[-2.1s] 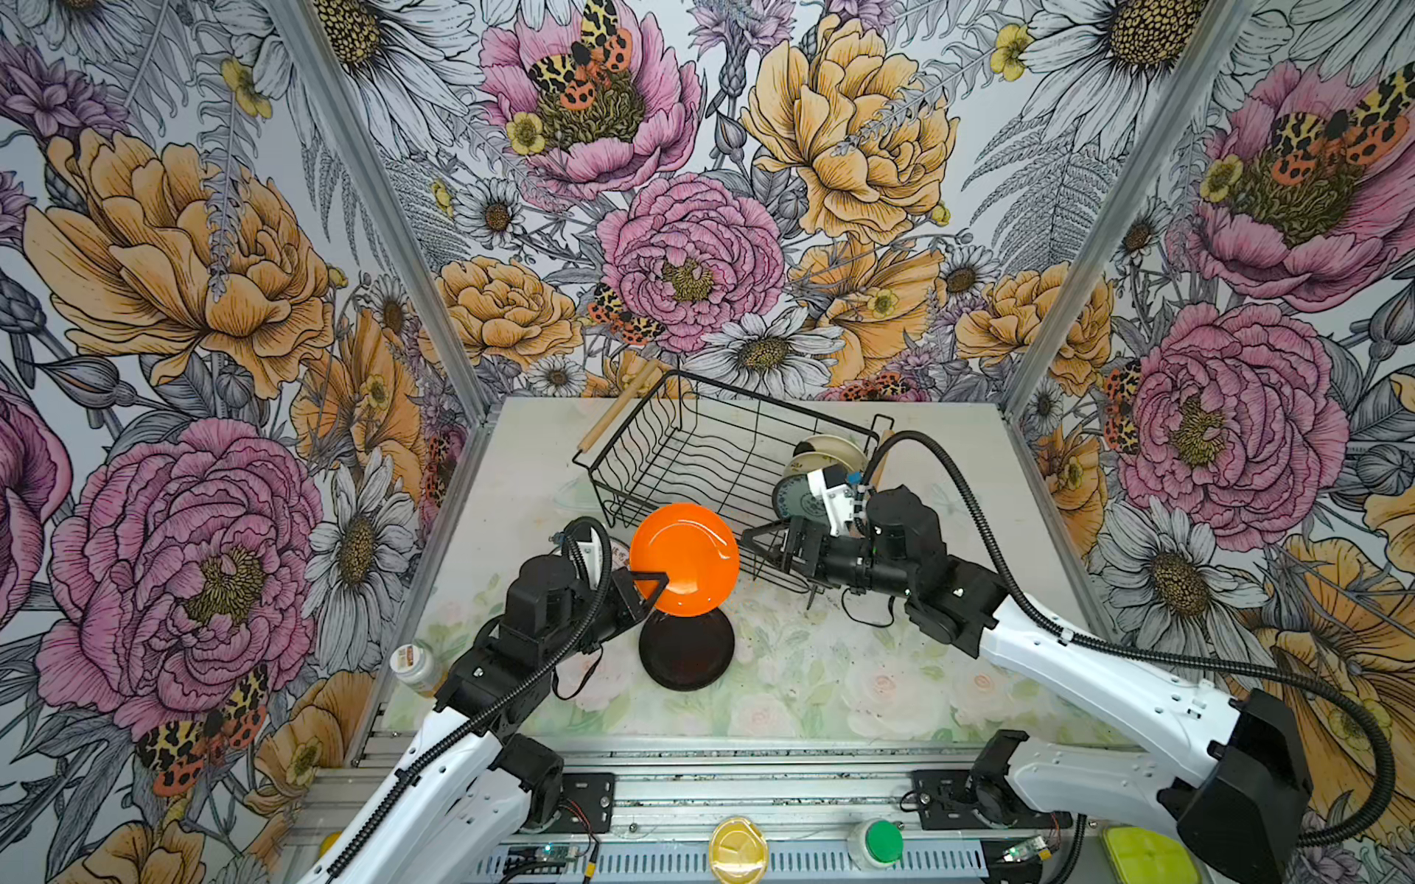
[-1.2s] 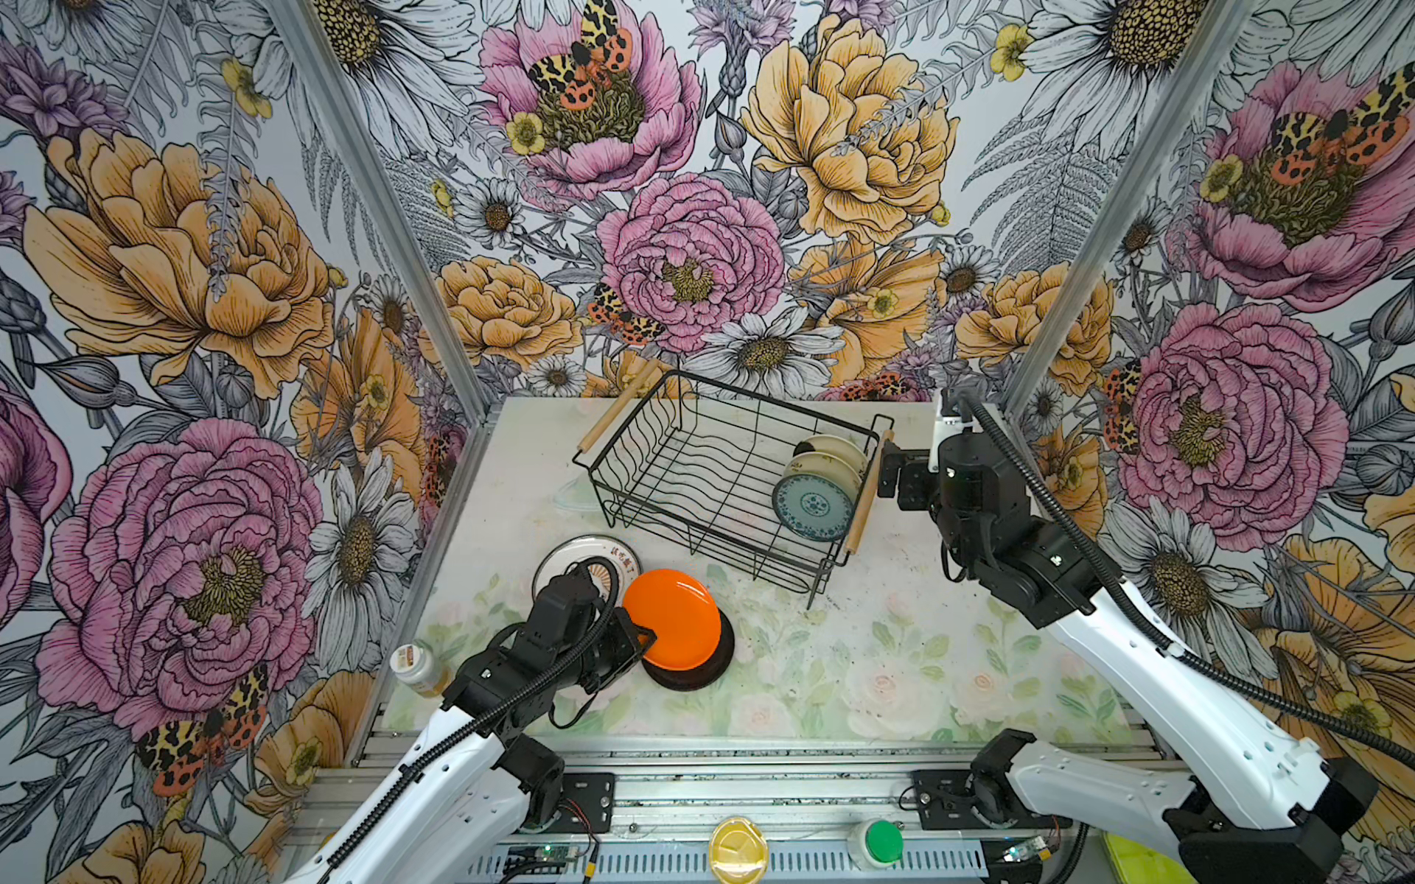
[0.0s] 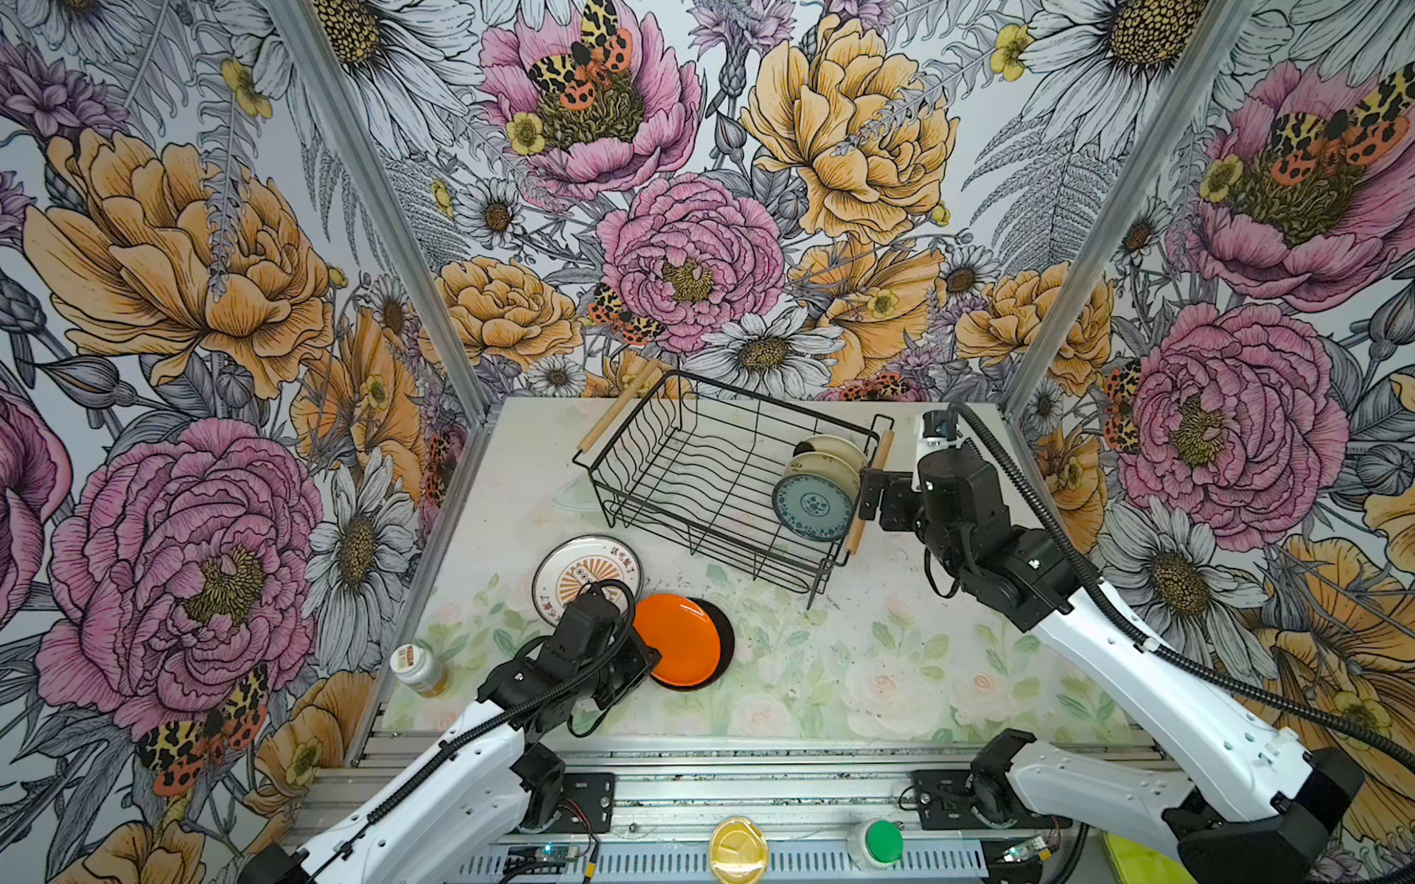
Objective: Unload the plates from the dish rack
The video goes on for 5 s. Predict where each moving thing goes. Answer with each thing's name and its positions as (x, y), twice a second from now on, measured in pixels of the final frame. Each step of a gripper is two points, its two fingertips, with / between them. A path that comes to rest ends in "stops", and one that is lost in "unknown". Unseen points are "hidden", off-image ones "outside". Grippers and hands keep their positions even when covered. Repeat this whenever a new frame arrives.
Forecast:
robot's left gripper: (656, 659)/(660, 655) (656, 664)/(665, 655) (650, 675)/(670, 654) (646, 670)/(669, 650) (645, 668)/(669, 648) (638, 646)/(675, 618) (615, 618)/(661, 584) (610, 616)/(657, 585) stops
robot's right gripper: (863, 473)/(930, 475) (858, 476)/(925, 478) (854, 480)/(919, 480) (851, 484)/(916, 484) (845, 489)/(909, 486) (822, 506)/(880, 485) (806, 483)/(857, 445) (798, 476)/(843, 441) (800, 487)/(833, 460) (809, 489)/(834, 468) (809, 494)/(830, 477)

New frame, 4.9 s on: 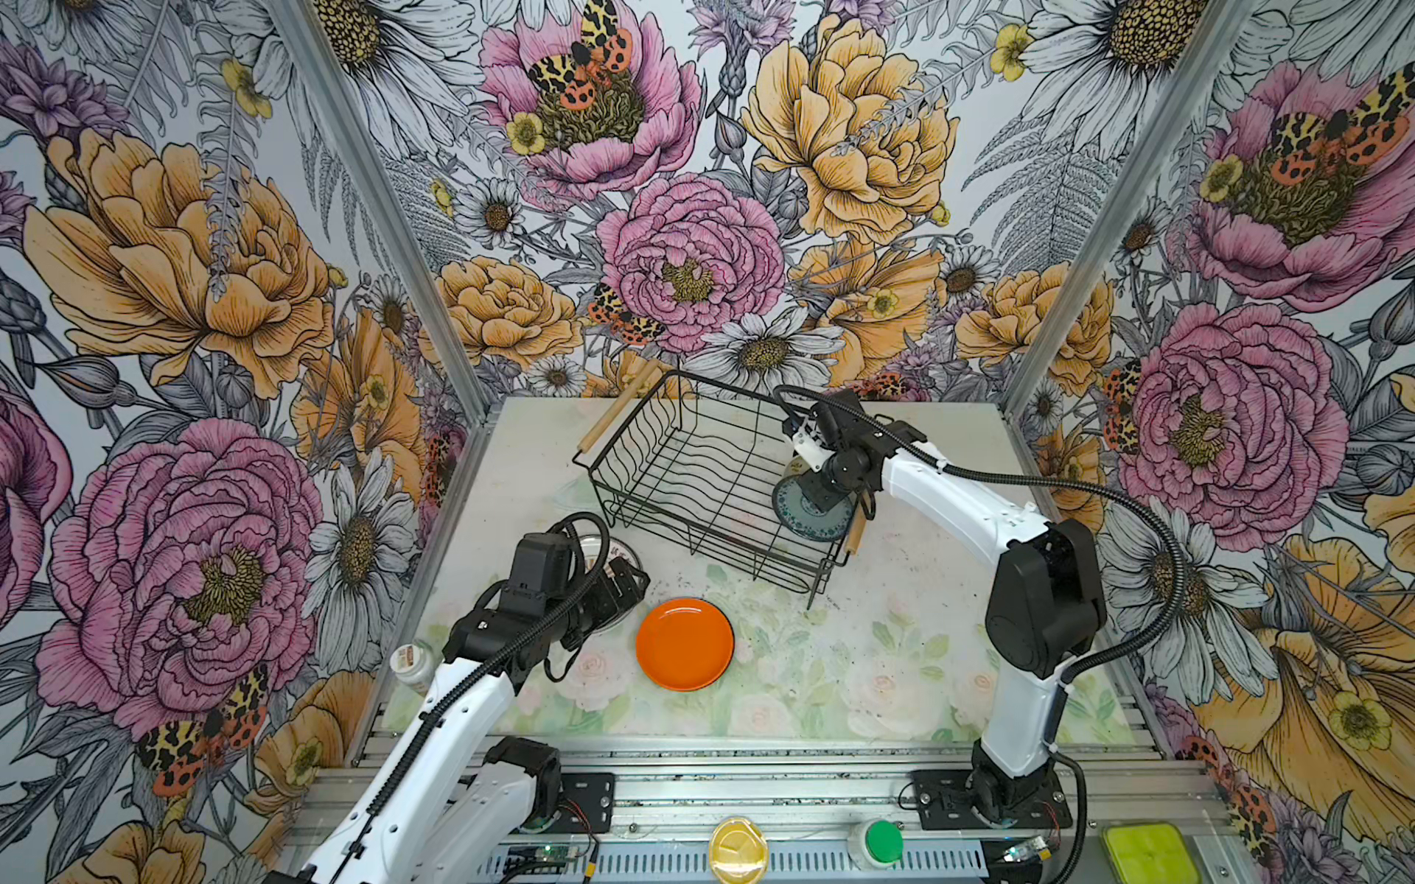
blue patterned plate: (811, 506) (811, 506) (811, 505) (810, 496) (802, 454) (794, 402) (805, 459) (774, 535) (737, 561) (724, 564) (723, 565)
robot's left gripper: (603, 612)/(647, 579) (602, 612)/(646, 578) (603, 612)/(647, 578) (604, 611)/(647, 578) (606, 610)/(649, 576) (617, 606)/(663, 583) (614, 594)/(658, 574) (645, 601)/(686, 590) (672, 596)/(709, 591) (683, 583)/(708, 580) (688, 578)/(697, 576)
robot's right gripper: (809, 494)/(831, 477) (812, 493)/(826, 481) (819, 488)/(826, 482) (821, 486)/(824, 483) (816, 435)/(820, 431) (819, 387)/(823, 384) (844, 460)/(848, 458) (805, 542)/(807, 543) (768, 565)/(771, 567) (755, 564)/(757, 566) (751, 566)/(753, 568)

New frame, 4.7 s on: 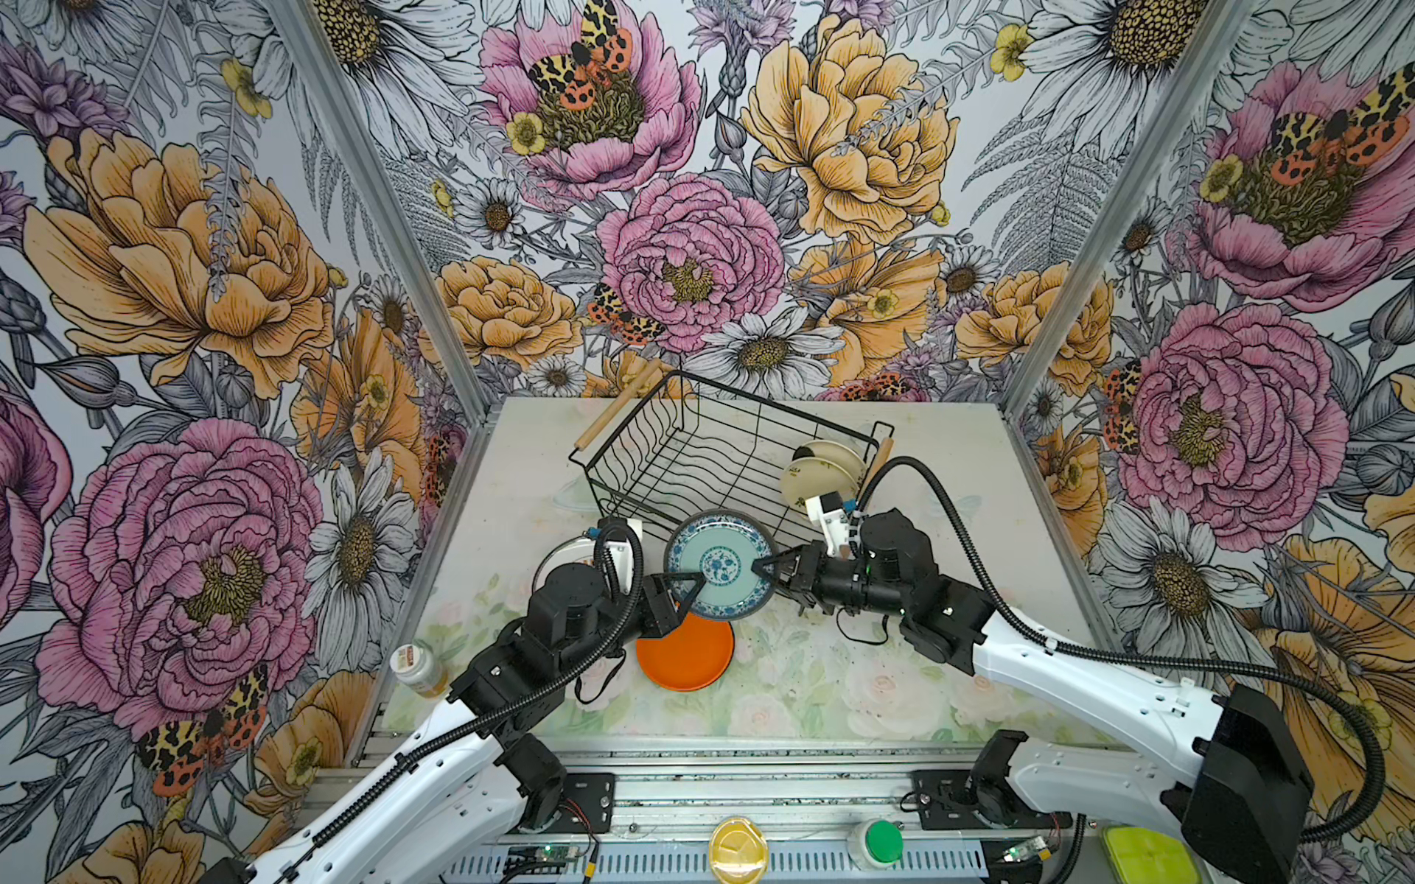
blue patterned plate: (721, 566) (724, 564) (693, 569) (655, 578) (670, 630) (670, 643) (674, 643) (678, 644) stops
robot's left gripper: (686, 580)/(703, 578) (691, 577)/(696, 576) (672, 567)/(675, 566) (627, 597)/(630, 594) (644, 646)/(647, 643) (643, 660)/(646, 658) (652, 656)/(656, 654) (650, 662)/(661, 653) (644, 674)/(666, 656) stops
robot's right gripper: (753, 566)/(755, 568) (747, 561)/(754, 567) (748, 530)/(773, 539) (788, 471)/(842, 452) (811, 463)/(875, 447) (808, 469)/(870, 451) (794, 482)/(853, 462) (795, 487)/(853, 466) stops

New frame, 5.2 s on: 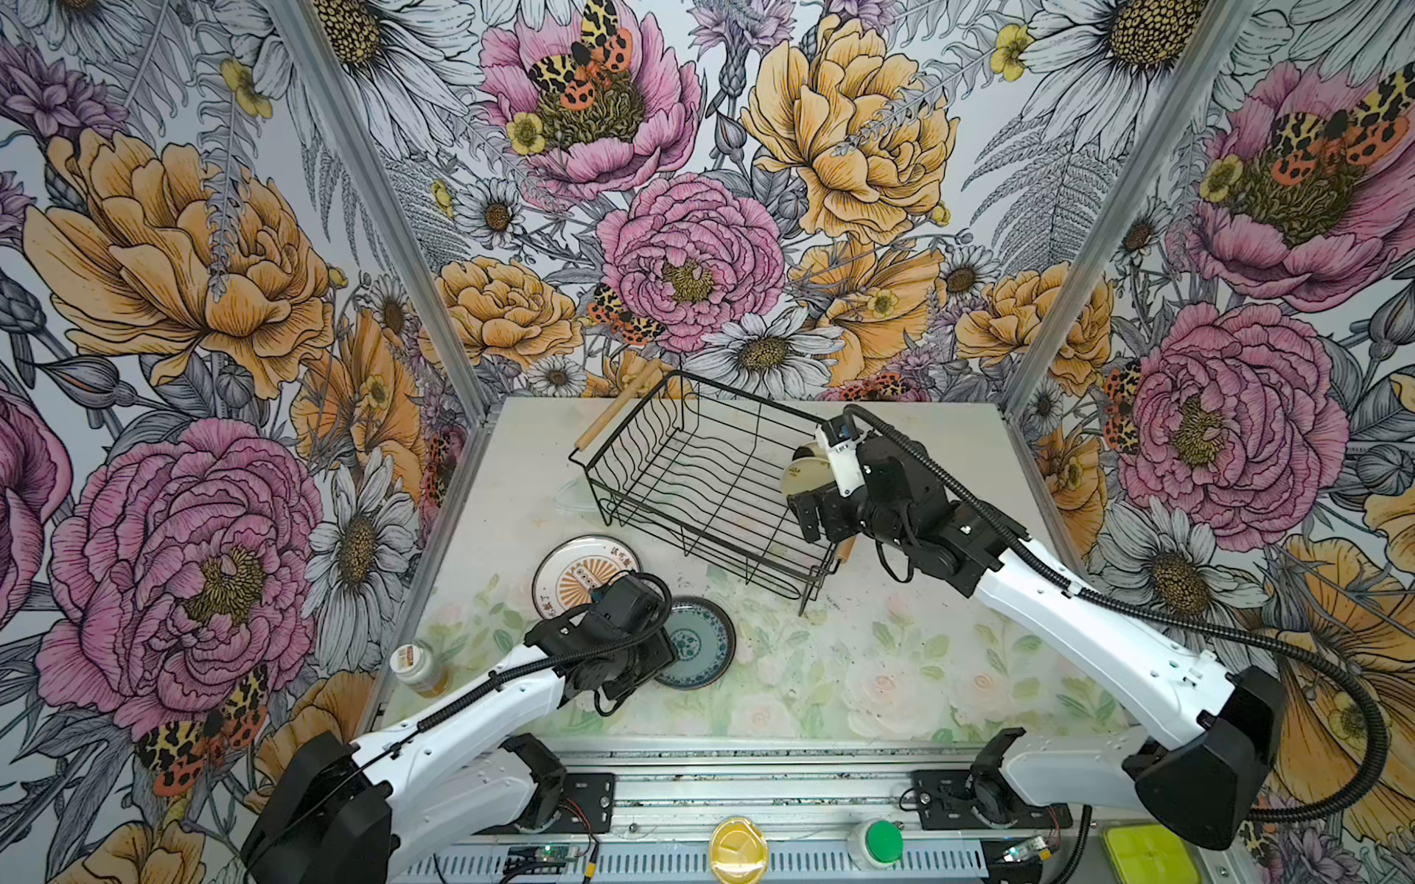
cream plate with small motifs: (820, 486) (820, 486) (820, 486) (820, 486) (821, 487) (824, 489) (828, 492) (828, 488) (812, 457) (779, 416) (761, 441)
robot's left gripper: (644, 673)/(676, 650) (632, 667)/(670, 641) (612, 643)/(658, 609) (607, 640)/(652, 605) (607, 639)/(652, 605) (606, 638)/(651, 603) (600, 633)/(643, 597) (598, 633)/(639, 594) (596, 634)/(637, 596) (602, 637)/(644, 600) (607, 629)/(651, 594)
robot's right gripper: (791, 500)/(847, 476) (783, 499)/(836, 471) (797, 482)/(846, 457) (800, 480)/(842, 457) (807, 477)/(839, 459) (821, 478)/(841, 467) (832, 477)/(841, 471) (838, 474)/(842, 470) (824, 442)/(827, 439) (805, 392)/(809, 389) (784, 442)/(787, 441)

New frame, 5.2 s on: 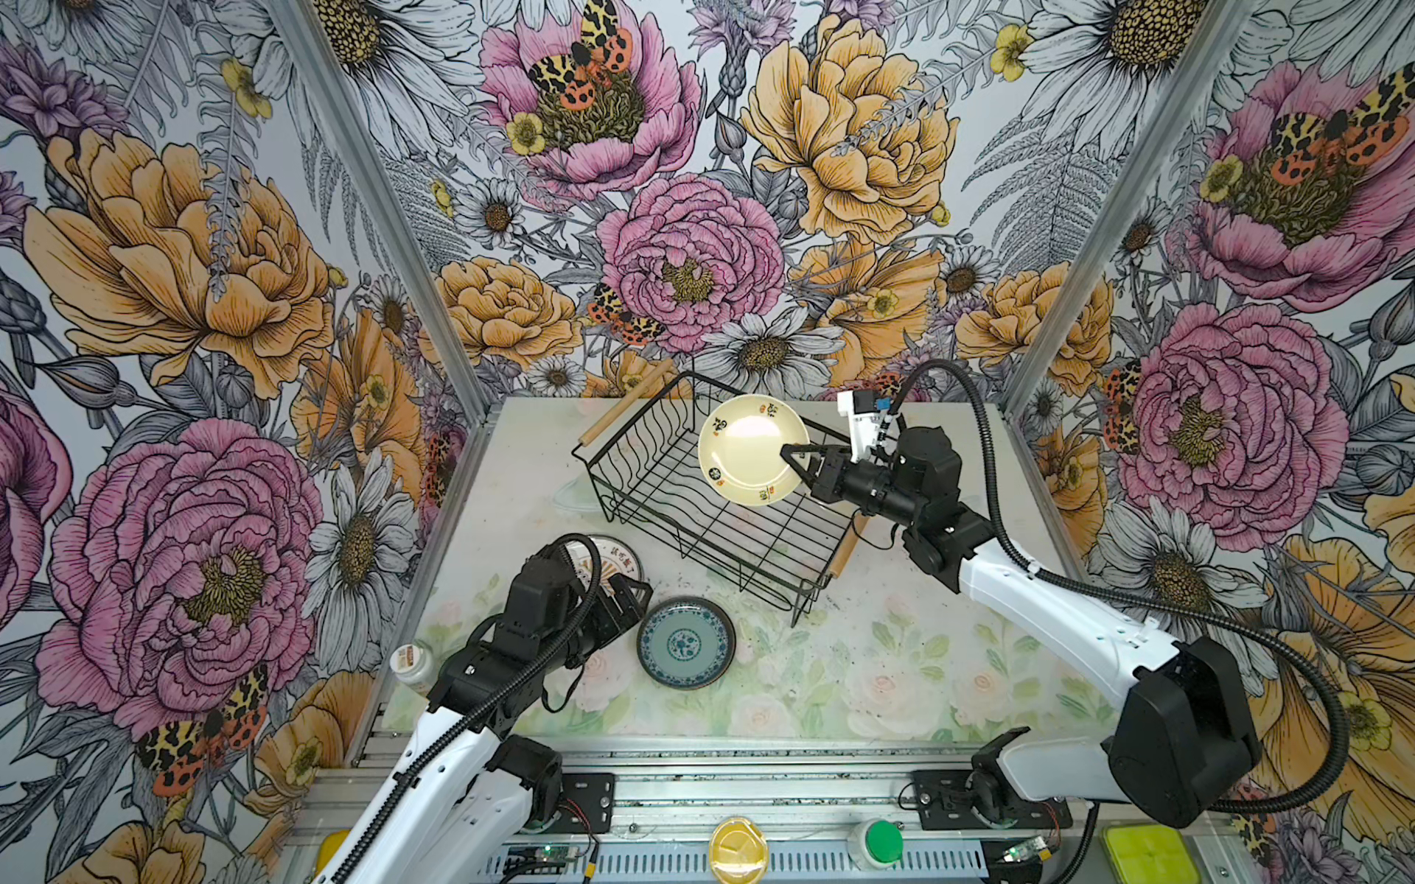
cream plate with small motifs: (754, 451) (742, 467) (712, 506) (696, 523) (690, 535) (692, 533) (694, 530) (672, 558) (658, 594) (654, 629) (647, 640)
robot's left gripper: (607, 623)/(650, 590) (618, 599)/(657, 574) (633, 579)/(667, 561) (650, 558)/(674, 549) (660, 552)/(673, 546) (670, 547)/(675, 545) (666, 540)/(670, 538) (643, 557)/(647, 554) (628, 602)/(633, 598) (626, 636)/(631, 632) (621, 645)/(626, 642)
robot's right gripper: (783, 450)/(785, 450) (764, 487)/(766, 488) (741, 509)/(743, 511) (728, 523)/(730, 524) (721, 535)/(723, 537) (717, 538)/(724, 543) (706, 520)/(728, 527) (754, 491)/(789, 476) (815, 460)/(868, 436) (829, 482)/(892, 456) (828, 492)/(890, 469)

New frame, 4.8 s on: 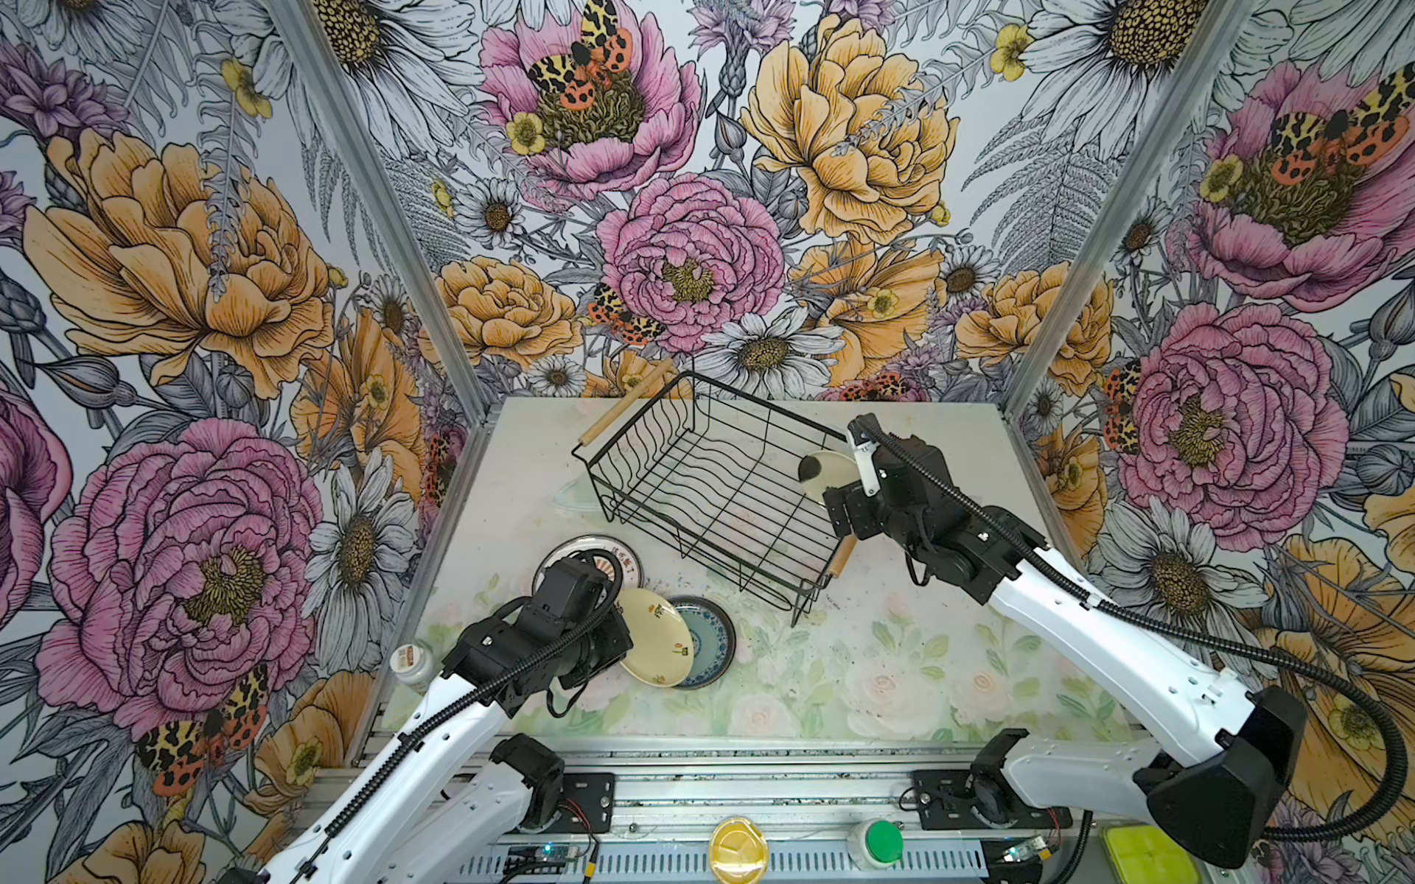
cream plate with small motifs: (650, 636) (643, 645) (646, 643) (674, 638) (685, 636) stops
robot's left gripper: (622, 643)/(628, 639) (620, 653)/(625, 650) (623, 652)/(629, 648) (632, 653)/(639, 647) (630, 654)/(646, 642) (651, 609)/(684, 592) (668, 574)/(709, 562) (666, 566)/(709, 560) (655, 570)/(700, 560) (638, 571)/(685, 560) (630, 577)/(678, 566)
robot's right gripper: (830, 491)/(892, 467) (827, 494)/(888, 470) (821, 500)/(881, 476) (819, 505)/(877, 480) (814, 508)/(872, 483) (798, 519)/(849, 493) (807, 478)/(856, 456) (819, 480)/(867, 455) (817, 475)/(858, 453) (823, 476)/(853, 459) (838, 473)/(854, 463)

